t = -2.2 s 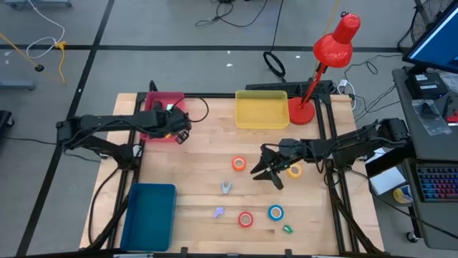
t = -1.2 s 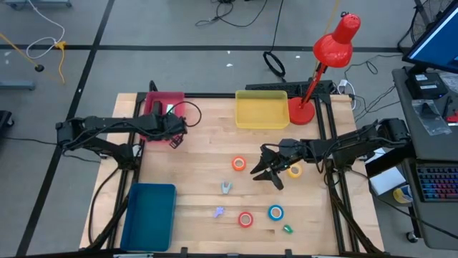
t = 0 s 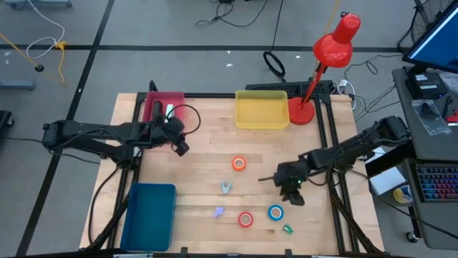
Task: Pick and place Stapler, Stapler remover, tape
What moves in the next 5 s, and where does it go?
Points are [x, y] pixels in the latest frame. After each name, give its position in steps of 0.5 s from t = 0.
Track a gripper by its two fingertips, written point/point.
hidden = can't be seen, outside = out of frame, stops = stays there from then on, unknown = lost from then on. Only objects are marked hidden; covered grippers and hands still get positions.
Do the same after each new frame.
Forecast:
robot's left gripper: [184, 128]/[188, 132] [190, 131]/[193, 136] [198, 140]/[200, 147] [194, 148]/[195, 154] [193, 149]/[195, 155] stops
robot's right gripper: [282, 202]/[281, 197] [294, 215]/[294, 210] [295, 227]/[295, 222] [292, 231]/[293, 227] [292, 225]/[293, 221] [294, 231]/[296, 225] [292, 231]/[295, 226] [295, 230]/[298, 225] [295, 234]/[299, 226] [292, 239]/[298, 225] [288, 238]/[293, 224]

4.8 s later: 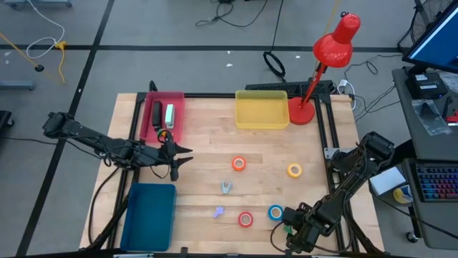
green staple remover: [288, 229] [288, 229] [288, 229] [288, 229] [289, 230] hidden hidden [258, 196] [247, 189] [227, 178] [219, 173]
robot's left gripper: [193, 151]/[194, 157] [193, 151]/[194, 157] [193, 151]/[194, 157] [193, 151]/[194, 157] [193, 151]/[194, 157] [193, 151]/[194, 157] [193, 152]/[194, 158] [202, 162]/[202, 168] [208, 168]/[207, 175] [207, 167]/[206, 174] [215, 167]/[213, 179]
robot's right gripper: [288, 239]/[294, 225] [286, 236]/[291, 222] [286, 236]/[291, 223] [288, 238]/[293, 224] [288, 236]/[293, 223] [291, 229]/[293, 225] [292, 228]/[293, 226] [275, 210]/[276, 208] [239, 185]/[239, 183] [224, 177]/[224, 174] [214, 174]/[214, 171]

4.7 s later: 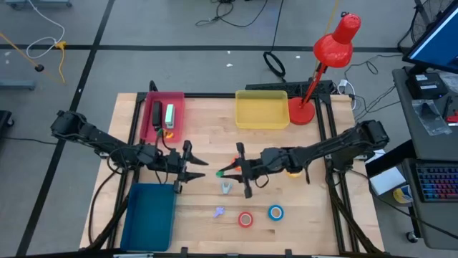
green staple remover: [220, 173] [218, 172] [216, 171] [214, 170] [213, 169] [212, 168] [212, 168] [212, 166] [213, 161] hidden hidden
robot's left gripper: [208, 165]/[206, 175] [218, 164]/[217, 176] [219, 167]/[216, 179] [219, 164]/[217, 176] [219, 163]/[218, 175] [219, 165]/[218, 172] [219, 165]/[218, 172] [218, 164]/[218, 169] [216, 151]/[217, 154] [190, 120]/[192, 121] [177, 108]/[180, 109]
robot's right gripper: [219, 176]/[219, 173] [214, 172]/[214, 170] [215, 173]/[214, 170] [212, 171]/[212, 168] [211, 170]/[211, 168] [211, 170]/[211, 167] [211, 169]/[211, 166] [212, 172]/[212, 167] [216, 175]/[215, 167] [224, 175]/[224, 169] [246, 169]/[245, 163]

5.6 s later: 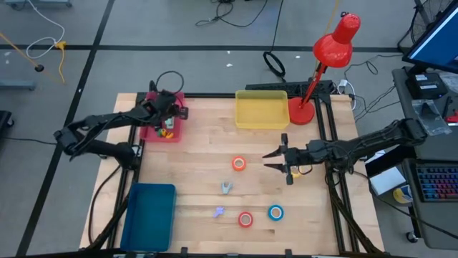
robot's left gripper: [176, 106]/[178, 107] [177, 111]/[180, 111] [176, 112]/[181, 113] [177, 107]/[184, 108] [196, 121]/[201, 126] [210, 139]/[211, 148] [209, 149]/[209, 157] stops
robot's right gripper: [263, 164]/[262, 158] [263, 165]/[262, 159] [263, 165]/[262, 159] [263, 165]/[263, 159] [270, 169]/[270, 164] [286, 174]/[287, 170] [286, 173]/[287, 169] [284, 173]/[285, 169] [295, 164]/[297, 160] [302, 166]/[305, 162] [300, 166]/[303, 163]

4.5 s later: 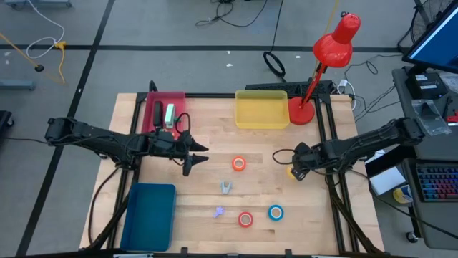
yellow tape roll: [294, 171] [294, 171] [294, 171] [294, 171] [294, 171] [294, 171] [292, 170] [261, 162] [248, 154] [240, 152] [238, 152]
robot's left gripper: [209, 150]/[209, 158] [209, 149]/[209, 158] [209, 149]/[209, 158] [209, 149]/[209, 158] [209, 149]/[209, 158] [209, 149]/[209, 158] [209, 149]/[209, 158] [211, 154]/[210, 164] [221, 159]/[220, 169] [233, 159]/[232, 169] [233, 155]/[233, 165]
robot's right gripper: [302, 166]/[305, 162] [300, 166]/[303, 163] [298, 168]/[302, 165] [302, 168]/[306, 165] [302, 167]/[305, 165] [303, 165]/[305, 164] [299, 166]/[300, 165] [258, 157]/[259, 155] [244, 149]/[244, 148] [236, 146]/[236, 145] [236, 147]/[236, 146]

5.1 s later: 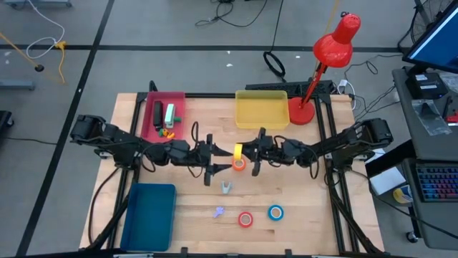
yellow tape roll: [238, 152] [236, 150] [230, 151] [223, 155] [216, 156] [199, 157] hidden hidden hidden hidden hidden
robot's left gripper: [233, 155]/[233, 165] [234, 154]/[233, 165] [233, 154]/[233, 164] [233, 160]/[233, 166] [228, 164]/[228, 166] [207, 163]/[208, 164] [185, 177]/[186, 178] [158, 210]/[159, 211] [145, 208]/[147, 209] [142, 203]/[147, 205] [139, 202]/[148, 206]
robot's right gripper: [236, 147]/[236, 145] [233, 144]/[234, 143] [228, 143]/[229, 141] [222, 147]/[222, 145] [224, 159]/[225, 152] [236, 160]/[236, 152] [251, 159]/[251, 151] [262, 158]/[262, 150] stops

